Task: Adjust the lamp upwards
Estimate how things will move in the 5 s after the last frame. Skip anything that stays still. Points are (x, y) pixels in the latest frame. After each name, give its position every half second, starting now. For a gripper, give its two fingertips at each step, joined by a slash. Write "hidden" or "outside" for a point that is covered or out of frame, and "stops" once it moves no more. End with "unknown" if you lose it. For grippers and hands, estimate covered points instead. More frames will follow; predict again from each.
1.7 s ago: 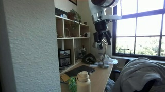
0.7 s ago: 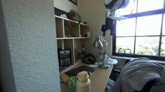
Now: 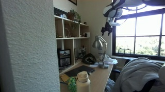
gripper: (108, 35)/(103, 35) (106, 36)/(101, 36) (106, 37)/(101, 37) (107, 38)/(103, 38) (105, 38)/(102, 37) (103, 38)/(100, 37) (102, 37)/(99, 37) (102, 37)/(100, 37) (102, 37)/(101, 37) (102, 37)/(101, 37) (102, 37)/(99, 36)

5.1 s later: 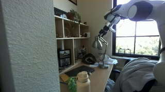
gripper: (102, 37)/(99, 36) (101, 37)/(99, 37) (100, 37)/(100, 37) (100, 37)/(99, 37) (100, 37)/(99, 37) (100, 37)/(99, 37) (101, 36)/(100, 37) (101, 35)/(101, 36) (101, 35)/(101, 36) stops

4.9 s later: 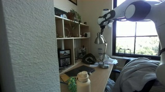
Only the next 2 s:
gripper: (102, 34)/(101, 35) (102, 33)/(102, 35) (104, 32)/(103, 35) (107, 32)/(106, 35) (110, 32)/(108, 33)

